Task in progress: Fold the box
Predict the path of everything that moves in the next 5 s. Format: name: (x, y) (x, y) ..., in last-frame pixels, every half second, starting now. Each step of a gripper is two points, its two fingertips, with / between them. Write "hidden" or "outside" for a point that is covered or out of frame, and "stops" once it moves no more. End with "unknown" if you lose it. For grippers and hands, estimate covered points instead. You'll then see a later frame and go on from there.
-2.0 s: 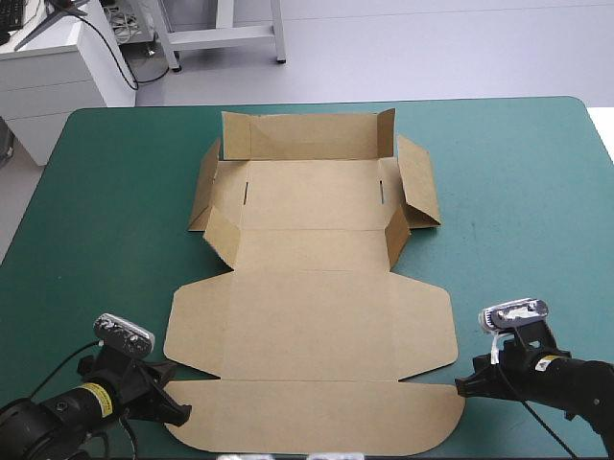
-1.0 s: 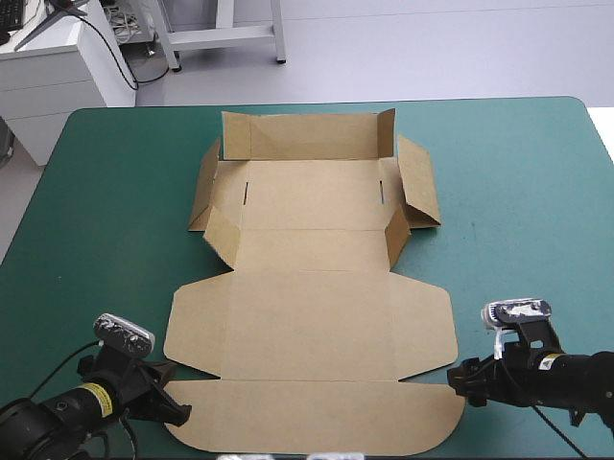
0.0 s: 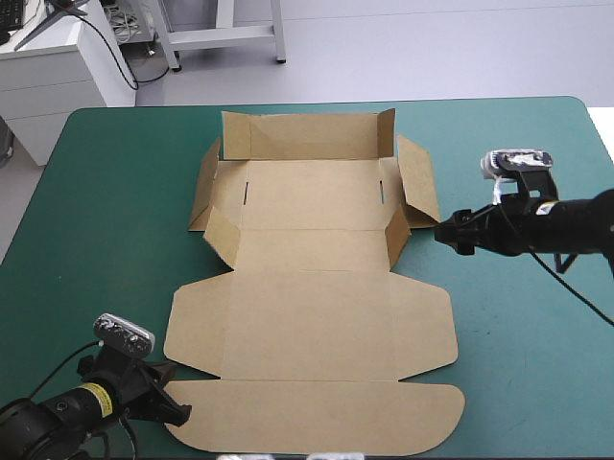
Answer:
brown cardboard box: (314, 283) (314, 283) (314, 283) (315, 282) (321, 276) (322, 278) (320, 285) (318, 295) (315, 310) (315, 315) (315, 316)
left gripper: (176, 365)/(189, 410) (176, 365)/(189, 410) (176, 365)/(189, 410) (176, 365)/(189, 410) (176, 365)/(189, 410) (176, 364)/(189, 409) (178, 363)/(190, 407) (181, 362)/(192, 406) (183, 353)/(191, 400) (182, 345)/(189, 394) (176, 339)/(183, 390)
right gripper: (435, 231)/(451, 241) (405, 213)/(423, 221) (383, 224)/(412, 232) (381, 235)/(401, 237) (390, 222)/(400, 225) (380, 211)/(384, 213) (354, 201)/(358, 201) (329, 198)/(333, 196) (315, 215)/(317, 211) (313, 219)/(317, 212) (328, 204)/(346, 198)

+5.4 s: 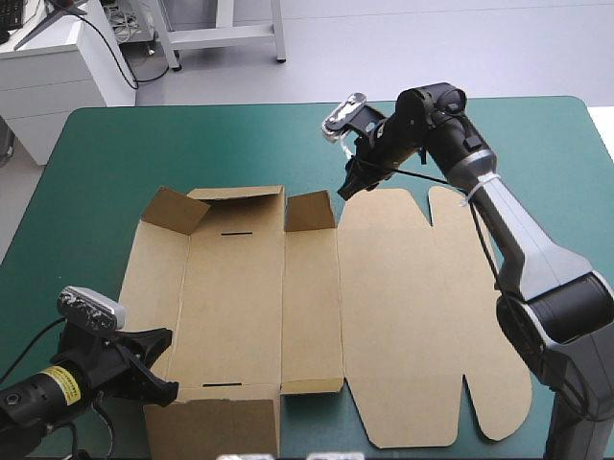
left gripper: (171, 333)/(178, 387) (161, 327)/(173, 375) (161, 300)/(186, 336) (183, 267)/(203, 289) (165, 240)/(178, 250) (84, 233)/(82, 242) (84, 245)/(70, 260) (92, 258)/(67, 280) (145, 292)/(118, 310) (163, 319)/(131, 337) (163, 330)/(146, 340)
right gripper: (340, 193)/(368, 188) (367, 169)/(410, 166) (399, 220)/(442, 223) (440, 318)/(470, 297) (468, 387)/(490, 349) (469, 388)/(490, 349) stops

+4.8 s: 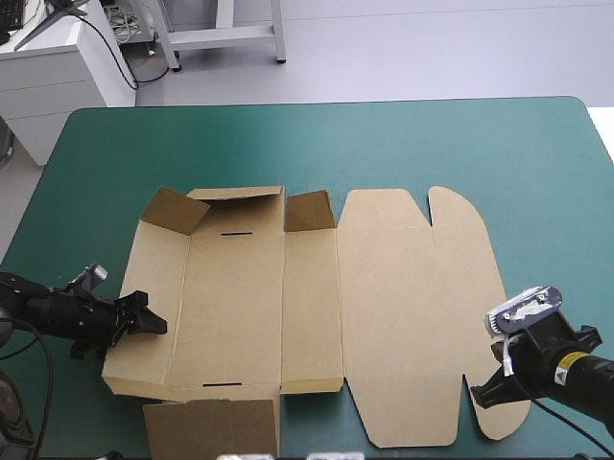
brown cardboard box: (316, 316) (315, 314) (315, 297) (318, 258) (340, 249) (339, 279) (338, 309) (332, 321) stops
left gripper: (167, 328)/(134, 346) (161, 327)/(154, 331) (164, 298)/(159, 303) (176, 238)/(172, 242) (212, 203)/(209, 207) (243, 199)/(241, 204) (273, 195)/(273, 200) (277, 213)/(277, 218) stops
right gripper: (472, 390)/(492, 347) (473, 389)/(494, 345) (483, 378)/(506, 328) (506, 352)/(531, 280) (509, 355)/(534, 281) (507, 359)/(531, 287) (506, 363)/(528, 293) (505, 358)/(526, 295) (488, 322)/(486, 280) (447, 213)/(454, 192) (433, 142)/(443, 127)

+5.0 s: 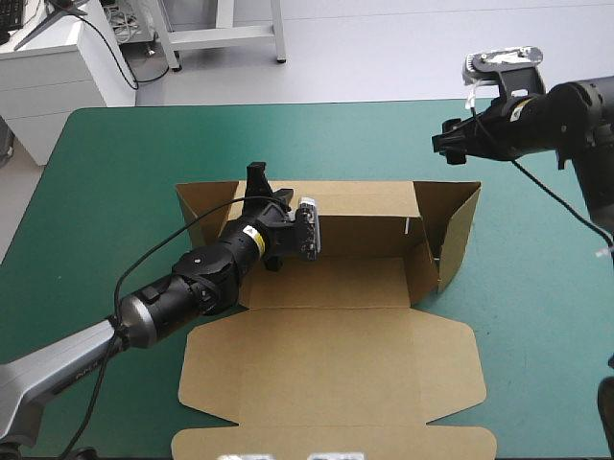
brown cardboard box: (332, 321) (332, 321) (332, 321) (328, 323) (323, 326) (315, 329) (307, 330) (303, 328) (300, 325) stops
right gripper: (434, 142)/(444, 126) (423, 141)/(431, 141) (412, 140)/(418, 156) (415, 150)/(421, 168) (424, 171)/(430, 187) (432, 195)/(437, 211) (424, 247)/(430, 257) (412, 272)/(416, 271) (399, 278)/(403, 265) (387, 285)/(389, 259) (386, 284)/(393, 253)

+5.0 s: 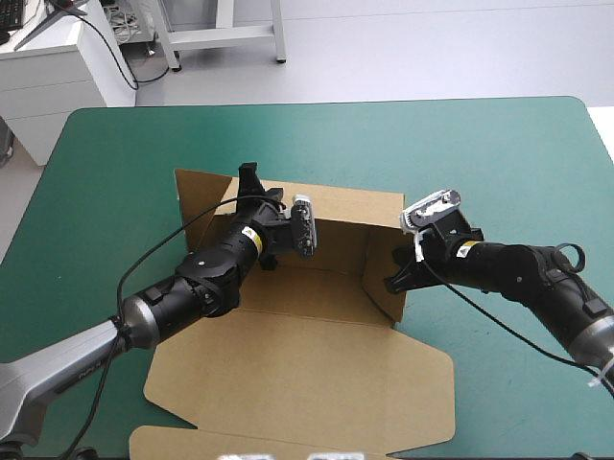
brown cardboard box: (297, 322) (297, 322) (296, 321) (296, 321) (301, 321) (318, 322) (334, 323) (358, 314) (374, 304) stops
left gripper: (270, 212)/(270, 217) (270, 212)/(270, 217) (270, 212)/(270, 217) (270, 212)/(270, 217) (273, 210)/(274, 220) (284, 207)/(286, 231) (294, 203)/(298, 241) (316, 200)/(325, 258) (325, 214)/(347, 283) (279, 193)/(301, 258) (210, 166)/(228, 223)
right gripper: (387, 284)/(393, 253) (386, 283)/(393, 252) (381, 295)/(376, 277) (379, 291)/(376, 276) (385, 284)/(392, 259) (389, 273)/(407, 250) (393, 262)/(422, 242) (411, 238)/(443, 224) (433, 217)/(452, 211) stops

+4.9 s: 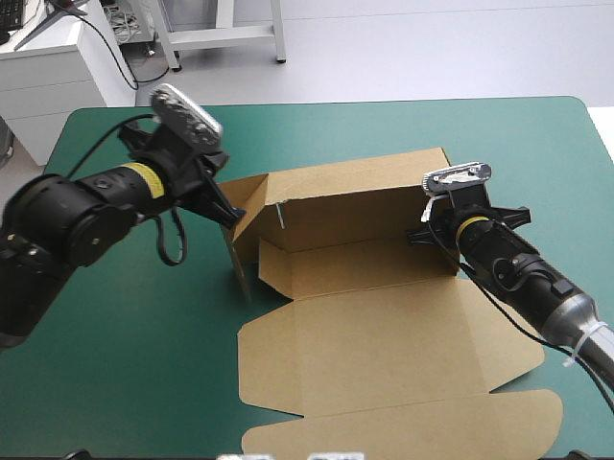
brown cardboard box: (373, 306) (373, 306) (371, 308) (368, 302) (354, 313) (346, 313) (339, 306) (331, 310) stops
left gripper: (226, 157)/(243, 215) (144, 203)/(169, 256) (112, 261)/(147, 309) (111, 259)/(146, 307) (111, 259)/(147, 307) (113, 261)/(148, 308) (118, 264)/(150, 310) (116, 269)/(149, 313) (116, 273)/(150, 316) (122, 275)/(153, 318) (127, 277)/(156, 320)
right gripper: (436, 216)/(450, 212) (437, 216)/(450, 212) (438, 217)/(452, 213) (432, 213)/(446, 209) (420, 221)/(433, 218) (398, 217)/(412, 213) (387, 199)/(400, 196) (389, 190)/(405, 192) (394, 165)/(419, 174) (387, 189)/(411, 191) (380, 213)/(404, 207)

